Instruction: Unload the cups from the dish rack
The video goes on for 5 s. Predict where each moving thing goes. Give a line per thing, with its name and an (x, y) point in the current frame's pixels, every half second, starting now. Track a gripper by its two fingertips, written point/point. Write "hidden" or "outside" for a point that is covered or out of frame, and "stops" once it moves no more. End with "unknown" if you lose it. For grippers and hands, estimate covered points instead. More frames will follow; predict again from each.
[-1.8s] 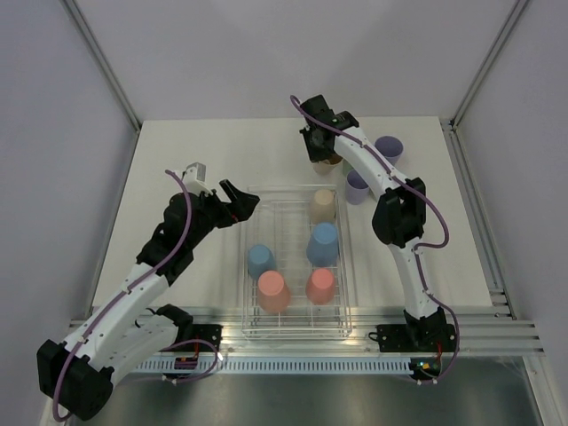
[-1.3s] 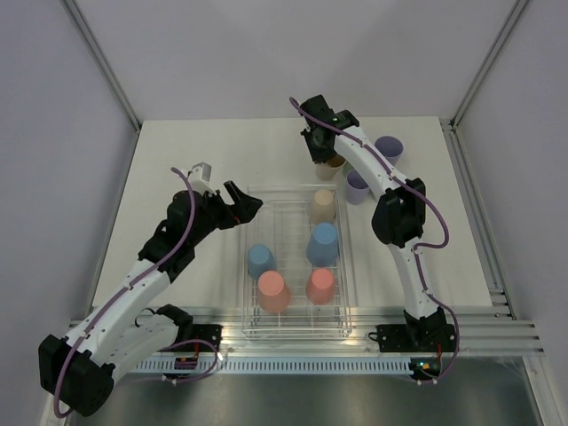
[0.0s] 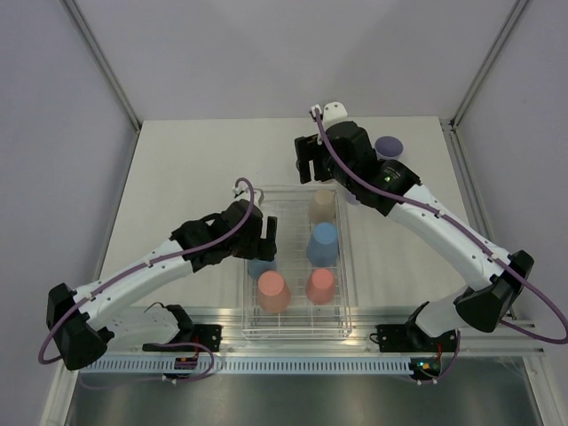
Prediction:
small blue cup: (261, 261) (263, 254) (266, 246) (266, 224) (269, 206) (280, 207) (288, 207) (293, 178) (295, 155) (299, 159) (302, 167)
robot's left gripper: (244, 245)/(274, 249) (249, 257)/(274, 262) (250, 250)/(273, 253) (250, 213)/(270, 215) (251, 205)/(261, 206) (274, 210)/(278, 210) (276, 207)/(281, 206) (252, 196)/(264, 190) (241, 207)/(260, 200) (240, 211)/(259, 203) (243, 217)/(265, 210)
robot's right gripper: (299, 163)/(327, 154) (302, 172)/(330, 163) (309, 177)/(337, 169) (315, 196)/(344, 190) (296, 217)/(311, 208) (289, 220)/(299, 211) (292, 214)/(293, 213) (296, 201)/(296, 201) (287, 138)/(287, 138) (292, 168)/(292, 168) (294, 170)/(294, 170)

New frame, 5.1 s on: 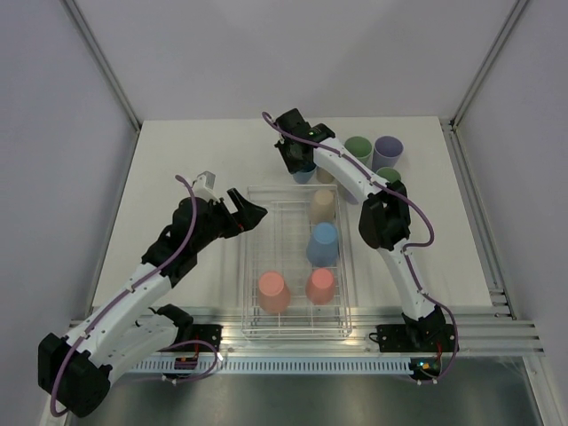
large salmon-pink cup: (273, 292) (273, 292) (273, 292) (273, 294) (271, 296) (271, 296) (276, 255) (265, 216) (282, 216) (296, 224) (301, 229)
robot's left gripper: (243, 218)/(265, 210) (242, 218)/(265, 212) (268, 226)/(294, 233) (254, 241)/(283, 253) (256, 273)/(284, 291) (256, 284)/(279, 301) (255, 260)/(276, 272) (253, 224)/(268, 232) (267, 222)/(278, 230) (278, 221)/(289, 227) (288, 231)/(299, 237)
robot's right gripper: (294, 171)/(295, 170) (285, 166)/(299, 160) (308, 139)/(337, 132) (327, 182)/(357, 177) (334, 186)/(365, 182) (335, 190)/(367, 186) (338, 195)/(369, 192) (314, 222)/(331, 209) (310, 243)/(312, 227) (308, 240)/(316, 225) (313, 229)/(314, 226)

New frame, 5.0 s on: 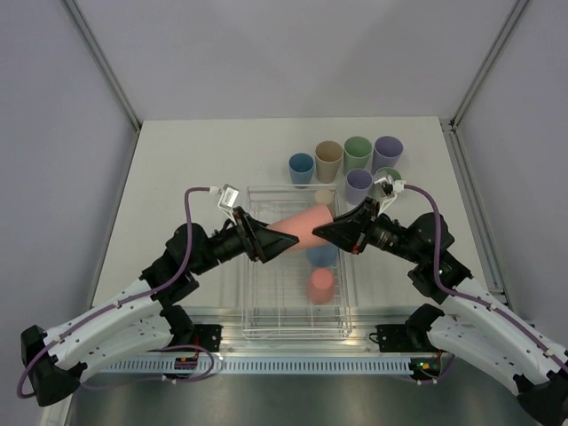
large salmon-pink cup: (301, 229) (304, 227) (352, 192) (408, 212) (400, 217) stops
small coral-pink cup: (321, 286) (321, 286) (321, 286) (321, 286) (321, 286) (321, 286) (321, 286) (321, 286) (305, 267) (279, 236) (276, 225)
robot's left gripper: (289, 230)/(299, 236) (272, 217)/(290, 218) (239, 205)/(260, 200) (244, 214)/(269, 210) (245, 215)/(271, 212) (268, 217)/(295, 219) (294, 233)/(321, 245) (305, 265)/(331, 285) (315, 269)/(333, 283) (291, 242)/(312, 252) (260, 219)/(272, 217)
robot's right gripper: (313, 228)/(314, 226) (312, 230)/(312, 229) (348, 190)/(348, 190) (403, 205)/(404, 205) (390, 206)/(391, 206) (385, 202)/(392, 203) (387, 185)/(411, 190) (391, 184)/(422, 190) (389, 189)/(420, 195) (377, 192)/(406, 197) (337, 212)/(350, 211)

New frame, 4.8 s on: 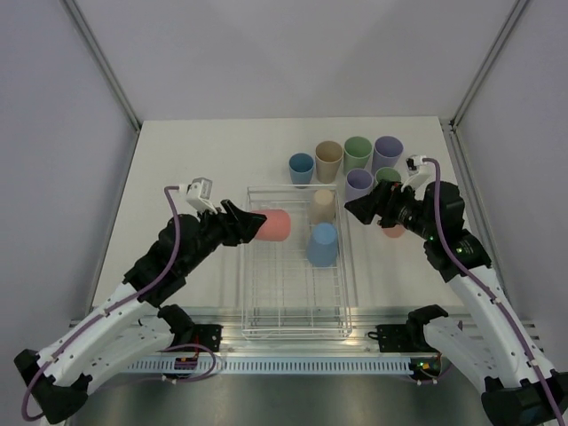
small coral-pink cup: (271, 225) (284, 225) (290, 225) (295, 225) (318, 215) (357, 200) (371, 219) stops
robot's left gripper: (249, 217)/(265, 216) (274, 219)/(278, 216) (280, 209)/(279, 205) (286, 213)/(286, 210) (277, 210)/(282, 206) (255, 213)/(273, 207) (278, 219)/(303, 223) (290, 224)/(319, 235) (307, 225)/(334, 243) (311, 228)/(336, 248) (320, 231)/(336, 244)
robot's right gripper: (347, 204)/(366, 204) (336, 213)/(340, 208) (317, 226)/(319, 220) (301, 228)/(304, 224) (302, 223)/(302, 223) (352, 204)/(354, 204) (358, 228)/(360, 228) (358, 221)/(363, 221) (350, 204)/(364, 204) (362, 184)/(386, 186) (366, 190)/(390, 192)

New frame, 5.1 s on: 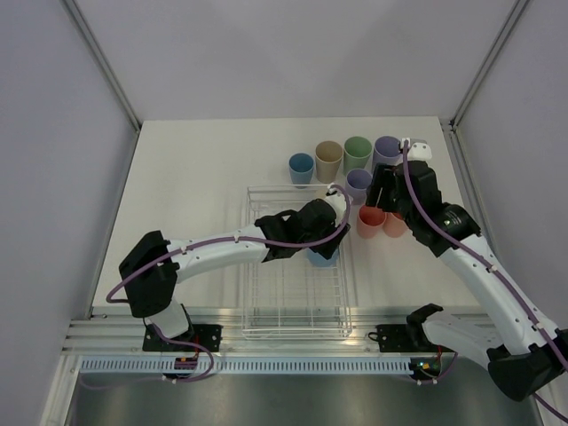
large blue cup: (323, 245) (283, 214) (295, 229) (304, 228) (311, 222) (327, 212) (412, 207) hidden (412, 243) (397, 242) (394, 243)
robot's left gripper: (319, 230)/(337, 244) (269, 206)/(287, 209) (286, 221)/(288, 217) (296, 221)/(295, 218) (306, 216)/(305, 212) (283, 206)/(291, 203) (267, 209)/(287, 207) (278, 213)/(302, 217) (278, 210)/(304, 216) (282, 208)/(309, 214) (294, 198)/(321, 207)
robot's right gripper: (369, 189)/(393, 192) (356, 206)/(379, 206) (321, 227)/(330, 226) (317, 221)/(320, 221) (316, 220)/(316, 220) (323, 219)/(324, 218) (401, 195)/(403, 195) (447, 221)/(449, 222) (402, 241)/(404, 242) (384, 240)/(386, 240) (375, 239)/(386, 241)

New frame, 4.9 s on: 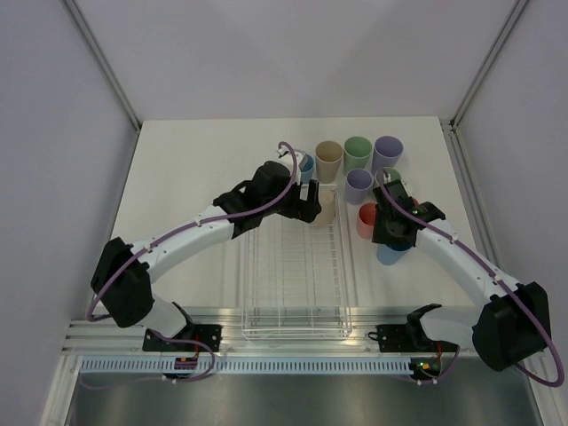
small beige cup: (323, 207) (323, 207) (321, 207) (320, 207) (300, 201) (300, 214) (306, 219) (315, 216) (322, 218) (371, 192) hidden
robot's left gripper: (293, 199)/(320, 209) (304, 187)/(332, 198) (307, 193)/(334, 204) (314, 194)/(334, 202) (288, 196)/(308, 199) (289, 211)/(295, 207) (298, 211)/(299, 204) (314, 214)/(315, 207) (305, 214)/(306, 204) (282, 199)/(294, 195) (269, 213)/(287, 212)
robot's right gripper: (377, 240)/(385, 241) (359, 216)/(384, 218) (362, 206)/(389, 208) (361, 210)/(388, 211) (347, 215)/(371, 214) (324, 219)/(332, 219) (321, 217)/(328, 217) (310, 224)/(312, 224) (317, 221)/(317, 221) (349, 196)/(349, 196) (457, 199)/(457, 199)

